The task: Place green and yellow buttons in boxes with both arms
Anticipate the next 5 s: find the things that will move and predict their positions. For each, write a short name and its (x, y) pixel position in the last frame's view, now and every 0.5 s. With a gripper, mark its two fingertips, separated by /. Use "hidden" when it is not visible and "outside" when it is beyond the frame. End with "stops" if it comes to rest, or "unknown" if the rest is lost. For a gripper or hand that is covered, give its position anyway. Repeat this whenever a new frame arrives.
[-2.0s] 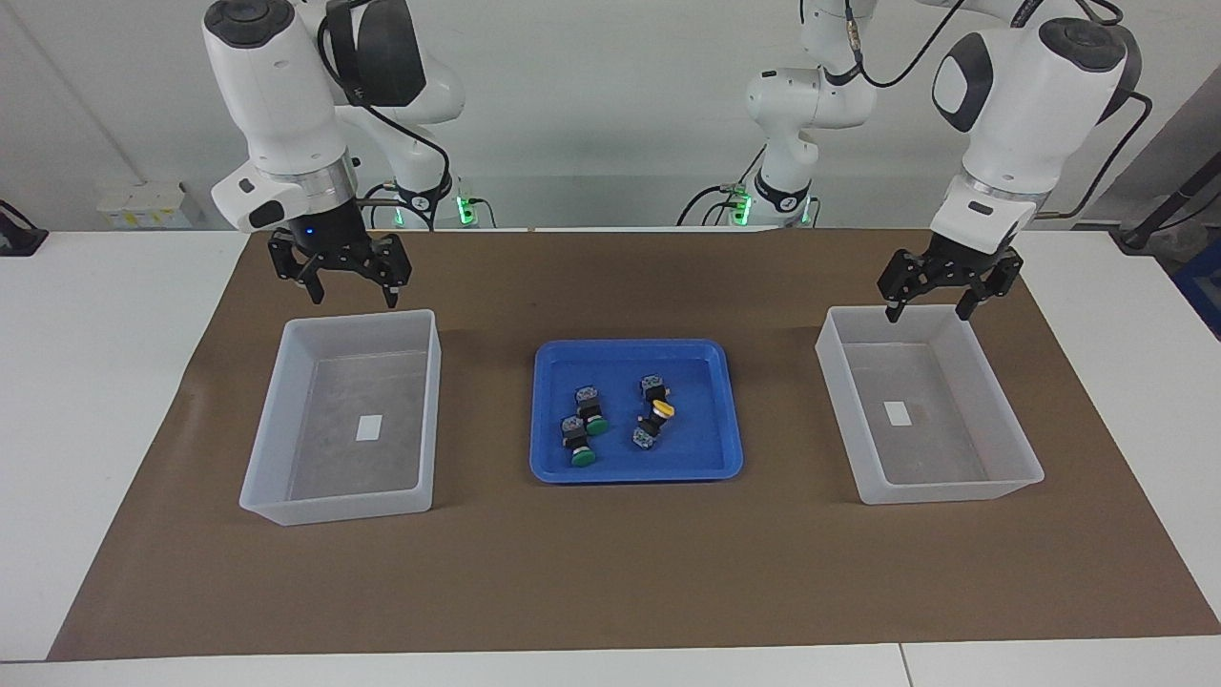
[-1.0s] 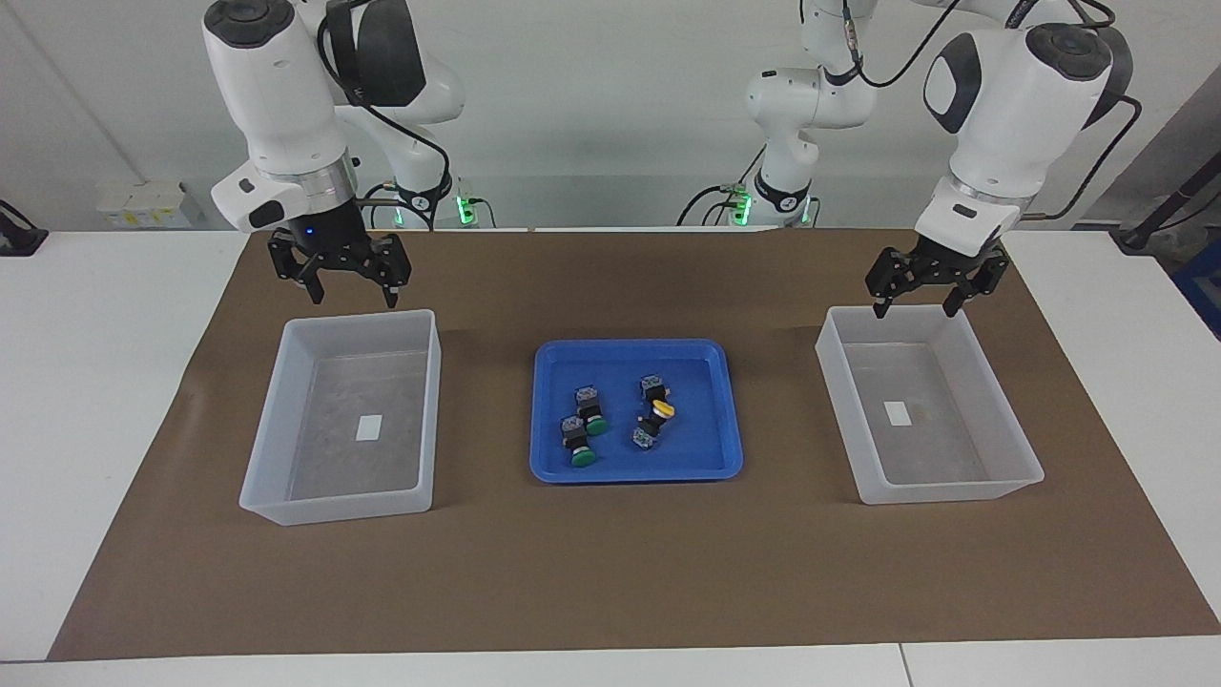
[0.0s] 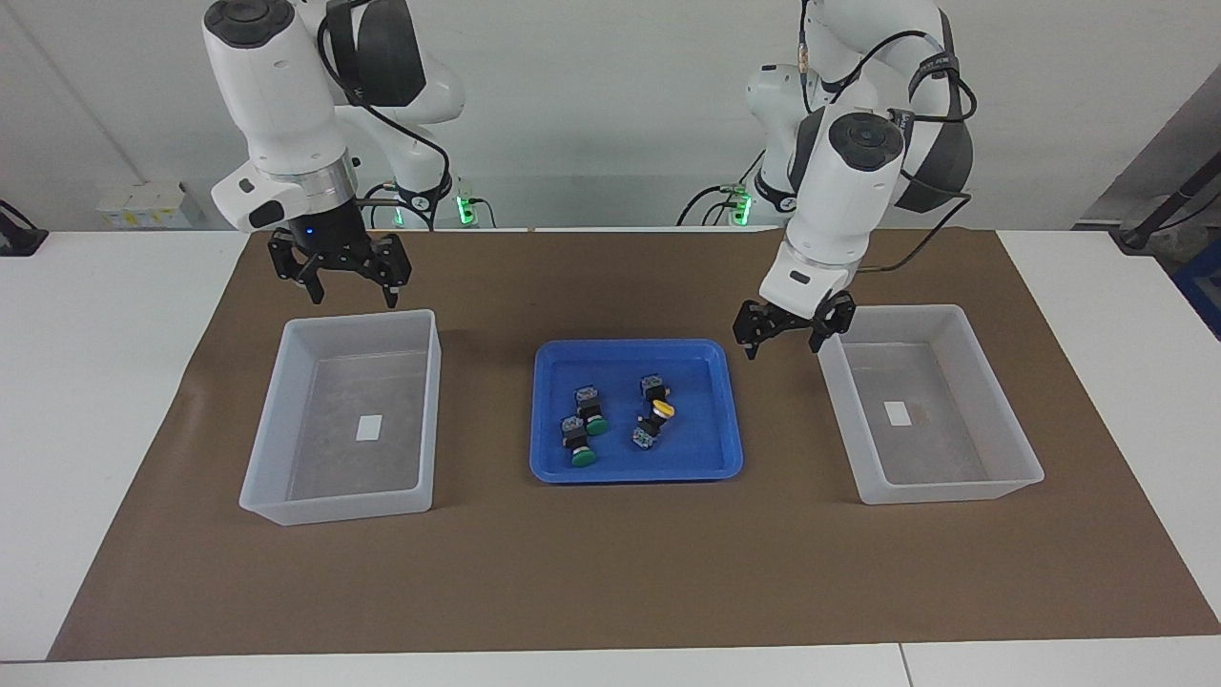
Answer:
robot's left gripper: (753, 355)/(812, 348) (691, 381)/(746, 372) (661, 416)/(713, 407) (635, 416)/(688, 411) (623, 419)/(677, 423) (632, 430)/(686, 438) (638, 438)/(691, 446) (637, 440)/(690, 441) (637, 440)/(689, 437) (641, 438)/(692, 433) (629, 435)/(679, 427)

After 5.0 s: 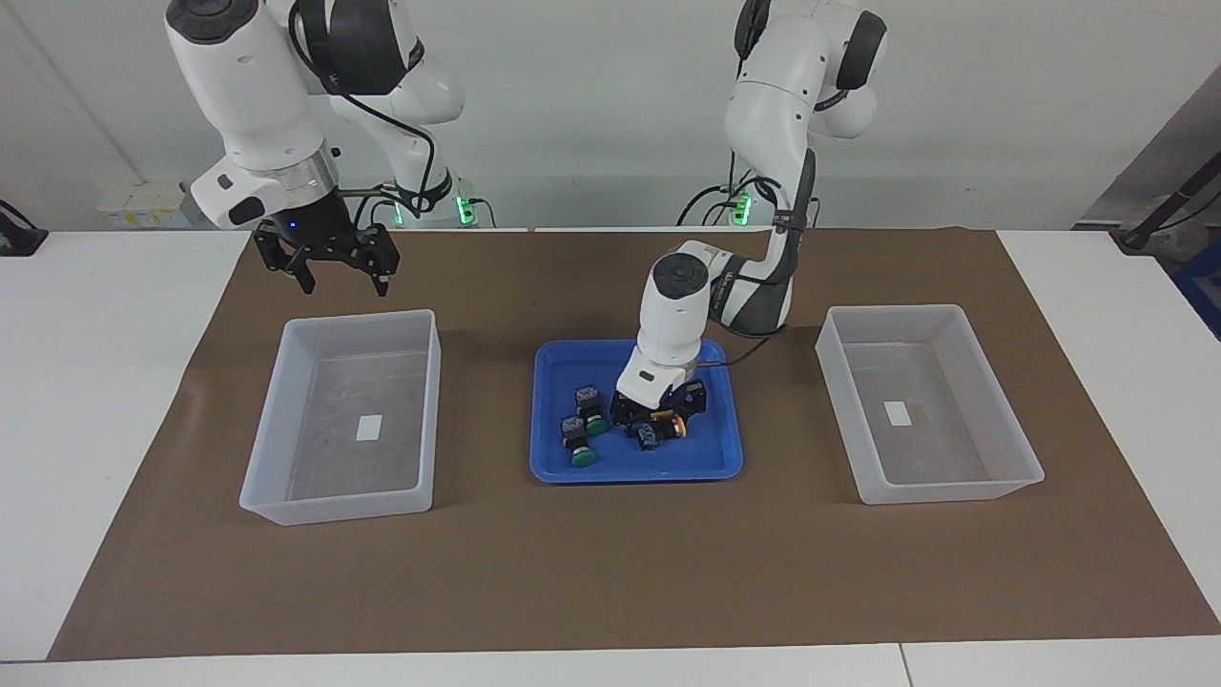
yellow button: (660, 431) (661, 432) (666, 435) (666, 435) (716, 441) (825, 433) (934, 421) (960, 422) (928, 429) (913, 444) (910, 451)
robot's left gripper: (629, 435)/(679, 427) (630, 441)/(679, 432) (648, 454)/(689, 446) (648, 454)/(690, 445) (688, 460)/(730, 447) (810, 451)/(856, 439) (926, 434)/(976, 429) (935, 437)/(983, 435) (908, 443)/(954, 442) (893, 457)/(938, 456) (894, 457)/(948, 456)
robot's right gripper: (312, 288)/(380, 291) (313, 291)/(382, 294) (346, 319)/(415, 318) (449, 358)/(512, 354) (498, 370)/(558, 362) (527, 383)/(582, 371) (544, 399)/(595, 384) (546, 405)/(597, 389) (561, 406)/(610, 389) (566, 409)/(609, 394) (579, 409)/(599, 402)

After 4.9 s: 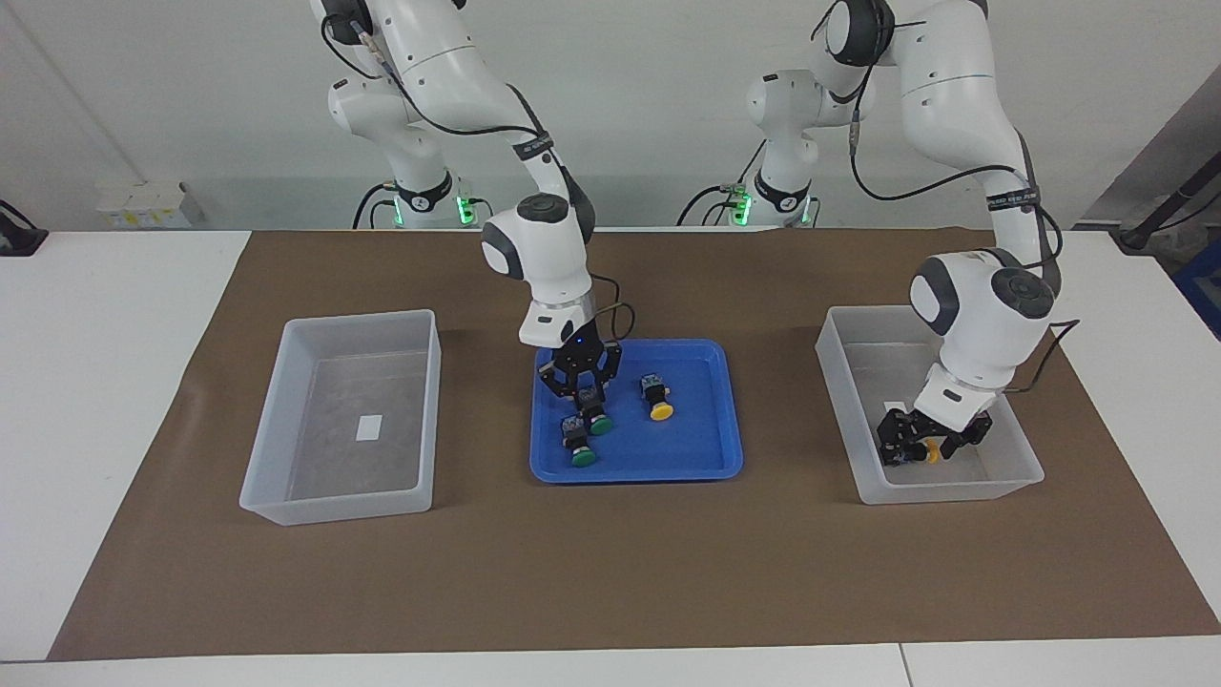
green button: (593, 410) (570, 410) (493, 402) (381, 397) (366, 412) (379, 441) (386, 457) stops
robot's left gripper: (893, 456)/(944, 455) (903, 459)/(960, 458) (869, 433)/(931, 437) (764, 418)/(822, 416) (698, 401)/(755, 394) (668, 399)/(720, 382) (653, 416)/(702, 401) (641, 413)/(690, 399) (630, 408)/(678, 397) (635, 410)/(675, 400) (643, 409)/(664, 404)
robot's right gripper: (579, 409)/(600, 401) (566, 410)/(587, 403) (485, 397)/(510, 395) (366, 386)/(394, 385) (352, 405)/(378, 403) (368, 443)/(392, 442) (371, 450)/(397, 448) (349, 439)/(399, 435) (365, 399)/(430, 391) (460, 402)/(520, 387) (491, 433)/(547, 414)

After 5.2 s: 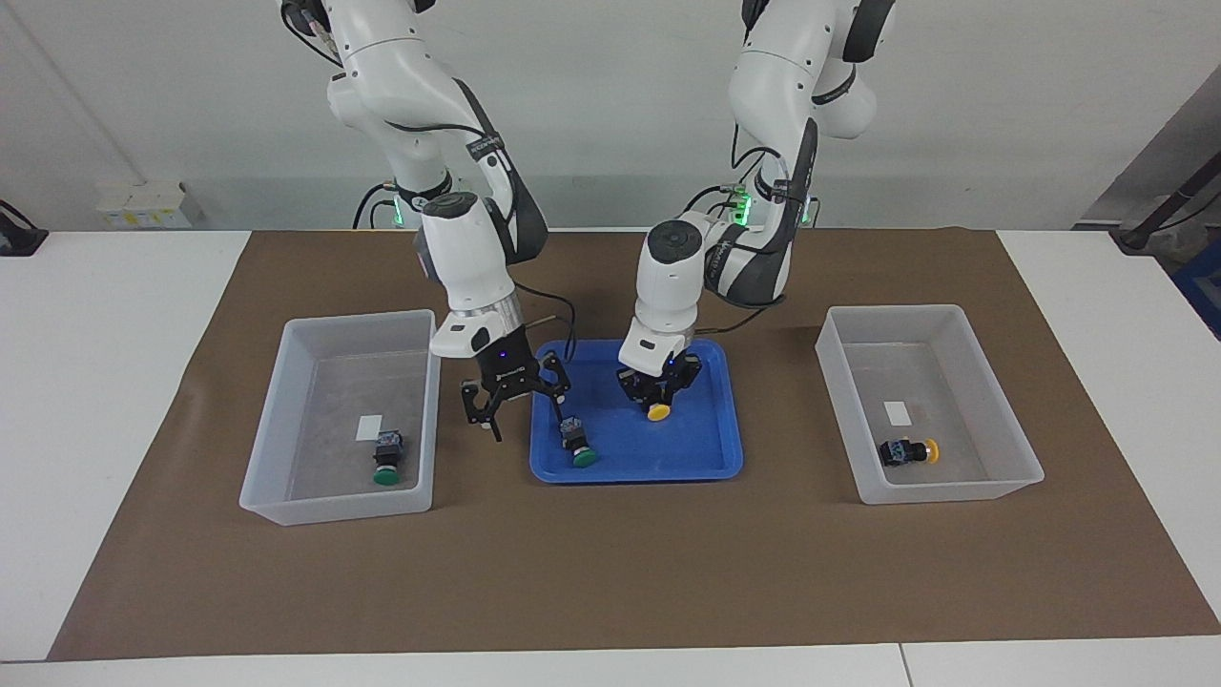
yellow button: (654, 397) (669, 406) (732, 425) (838, 429) (945, 428) (966, 415) (947, 409) (938, 412) (932, 416) stops
green button: (576, 441) (576, 441) (576, 441) (578, 441) (570, 440) (484, 432) (388, 441) (362, 449) (346, 457) stops
robot's left gripper: (643, 409)/(664, 404) (655, 417)/(677, 411) (709, 435)/(731, 427) (835, 439)/(860, 432) (938, 432)/(964, 429) (957, 422)/(983, 421) (933, 415)/(957, 414) (924, 413)/(964, 412) (925, 392)/(968, 393) (910, 336)/(956, 338) (913, 297)/(976, 299)
robot's right gripper: (500, 439)/(556, 419) (536, 440)/(588, 417) (548, 446)/(598, 423) (555, 445)/(598, 424) (564, 443)/(584, 434) (479, 428)/(504, 422) (364, 441)/(390, 437) (351, 441)/(377, 439) (335, 456)/(359, 455) (325, 455)/(349, 454) (318, 454)/(353, 453)

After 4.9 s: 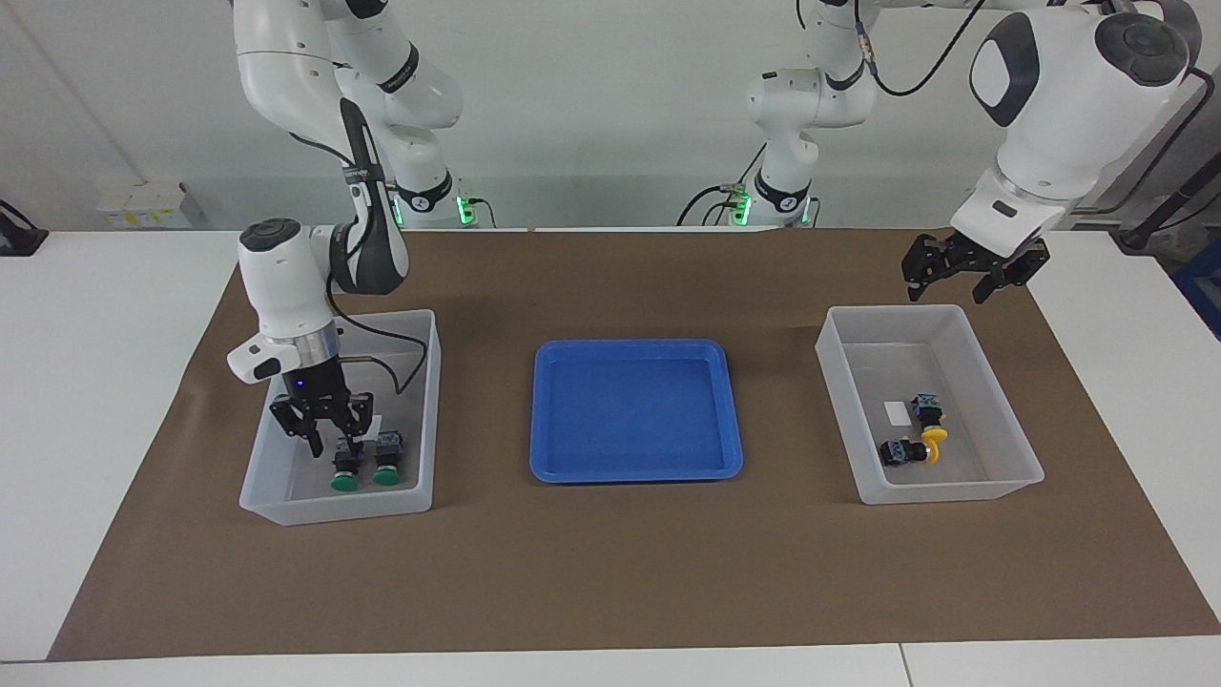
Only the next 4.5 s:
robot's left gripper: (918, 296)/(976, 297) (894, 309)/(959, 312) (896, 307)/(960, 310) (884, 290)/(946, 295) (891, 265)/(954, 270) (894, 262)/(957, 267) (904, 265)/(969, 269) stops
robot's right gripper: (320, 454)/(353, 454) (295, 437)/(347, 437) (309, 378)/(374, 379) (346, 315)/(413, 316) (330, 283)/(400, 286) (296, 269)/(369, 273) (288, 267)/(360, 272) (273, 269)/(342, 273) stops

